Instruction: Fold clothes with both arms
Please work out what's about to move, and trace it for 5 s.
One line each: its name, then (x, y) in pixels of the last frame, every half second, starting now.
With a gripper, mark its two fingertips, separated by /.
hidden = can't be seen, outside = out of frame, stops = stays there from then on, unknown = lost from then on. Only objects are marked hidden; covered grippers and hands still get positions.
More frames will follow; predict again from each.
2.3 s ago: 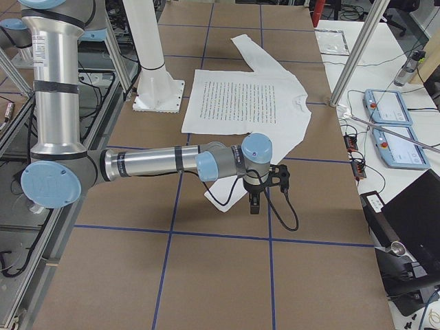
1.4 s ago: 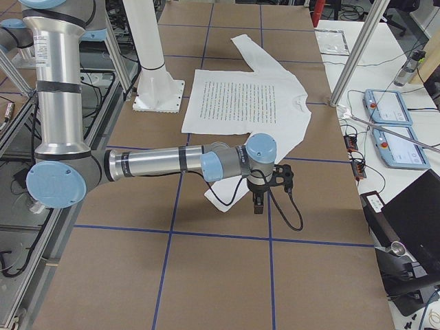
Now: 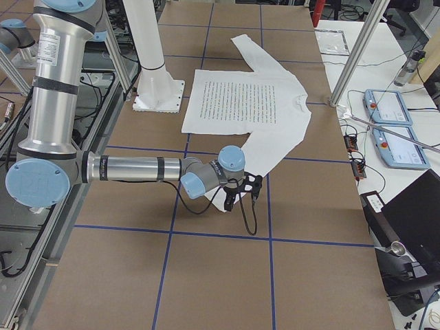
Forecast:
white long-sleeved printed shirt: (253, 113) (253, 113) (253, 113) (253, 113) (253, 113) (253, 113) (254, 112) (254, 109) (254, 104) (253, 101) (252, 100)
robot's right gripper: (236, 188)/(231, 207) (232, 194)/(225, 211) (229, 197)/(221, 212) (228, 202)/(221, 214) (227, 204)/(221, 214) (225, 206)/(225, 206) (231, 186)/(230, 186) (255, 144)/(255, 145) (283, 92)/(283, 93) (282, 67)/(282, 67) (273, 64)/(273, 64)

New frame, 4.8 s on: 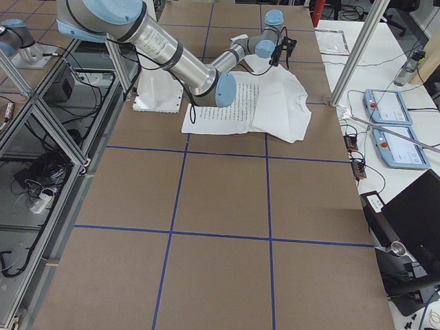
robot's left gripper: outside outside outside outside outside/(252, 1) (251, 12)/(249, 16) (245, 24)/(244, 28) (244, 29)/(243, 33) (244, 33)/(243, 37) (244, 35)/(243, 39) (244, 37)/(244, 38)
robot's right gripper: (276, 66)/(276, 66) (271, 62)/(271, 62) (268, 60)/(268, 60) (268, 58)/(268, 60) (269, 50)/(265, 59) (277, 62)/(270, 75) (286, 98)/(280, 113) (286, 115)/(281, 131) stops

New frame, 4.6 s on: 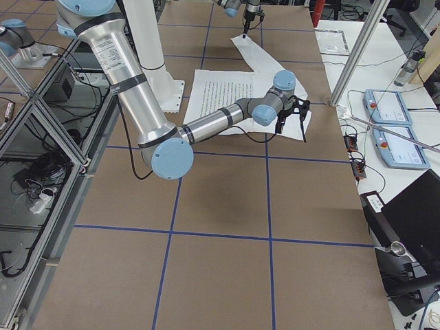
robot's left gripper: (244, 36)/(243, 39) (245, 37)/(244, 37) (247, 36)/(247, 36) (255, 44)/(255, 45) (259, 62)/(259, 62) (250, 92)/(250, 92) (246, 109)/(246, 109) (248, 109)/(250, 110) (249, 94)/(253, 97) (248, 70)/(250, 73) (245, 59)/(246, 61)
robot's right gripper: (285, 116)/(280, 132) (285, 117)/(280, 133) (286, 119)/(280, 135) (288, 134)/(284, 151) (286, 152)/(284, 171) (284, 157)/(281, 176) (284, 159)/(281, 178) (283, 157)/(280, 176) (268, 142)/(261, 159) (234, 125)/(224, 140) (204, 119)/(193, 130)

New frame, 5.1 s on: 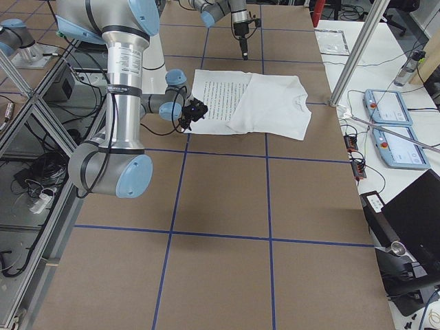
robot's left gripper: (245, 58)/(246, 61) (244, 58)/(245, 60) (244, 58)/(245, 60) (244, 58)/(245, 60) (235, 53)/(236, 57) (212, 61)/(214, 66) (201, 67)/(202, 73) (198, 69)/(199, 74) (197, 71)/(197, 74) (192, 71)/(192, 71) (190, 67)/(190, 67)
robot's right gripper: (202, 119)/(191, 130) (192, 121)/(181, 131) (190, 124)/(181, 132) (186, 129)/(184, 130) (184, 124)/(184, 124) (186, 117)/(186, 118) (187, 117)/(187, 117) (187, 117)/(186, 117) (186, 117)/(186, 117) (185, 117)/(185, 117) (183, 114)/(183, 114)

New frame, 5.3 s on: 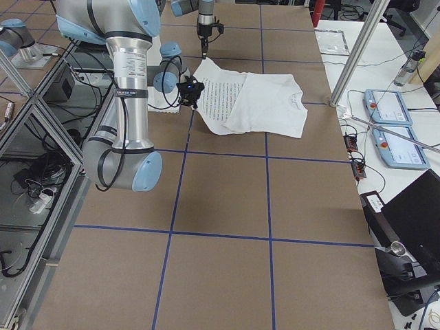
white long-sleeved printed shirt: (250, 101) (259, 102) (267, 102) (270, 103) (273, 104) (273, 105) (273, 105) (273, 105) (272, 106) (271, 107) (269, 108)
robot's left gripper: (203, 60)/(203, 60) (244, 55)/(244, 55) (270, 57)/(270, 57) (281, 64)/(281, 64) (285, 67)/(285, 67) (284, 66)/(284, 67) (284, 63)/(285, 66) (285, 62)/(286, 64) (287, 58)/(289, 61) stops
robot's right gripper: (196, 108)/(196, 109) (231, 104)/(231, 104) (268, 116)/(268, 117) (290, 124)/(290, 124) (296, 128)/(295, 128) (297, 129)/(295, 131) (289, 126)/(282, 132) (262, 120)/(252, 128) (250, 125)/(240, 132) (248, 128)/(239, 134) (244, 129)/(243, 130)

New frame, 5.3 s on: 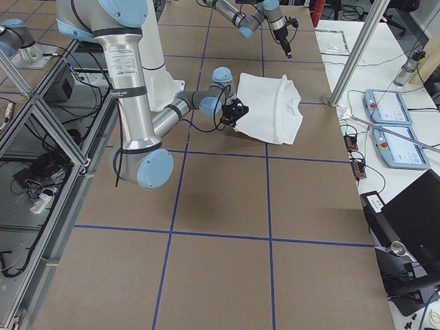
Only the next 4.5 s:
white long-sleeved printed shirt: (268, 109) (240, 115) (213, 122) (208, 123) (208, 123) (208, 123) (208, 123) (219, 118) (234, 112) (249, 106)
robot's left gripper: (287, 56)/(289, 59) (273, 58)/(275, 59) (249, 66)/(252, 67) (226, 75)/(230, 77) (216, 82)/(220, 85) (218, 84)/(222, 86) (220, 86)/(223, 87) (226, 86)/(227, 86) (249, 78)/(249, 78) (285, 75)/(285, 75)
robot's right gripper: (235, 126)/(234, 127) (190, 122)/(189, 122) (162, 115)/(158, 116) (213, 108)/(200, 115) (248, 117)/(236, 129) (252, 122)/(241, 134) stops

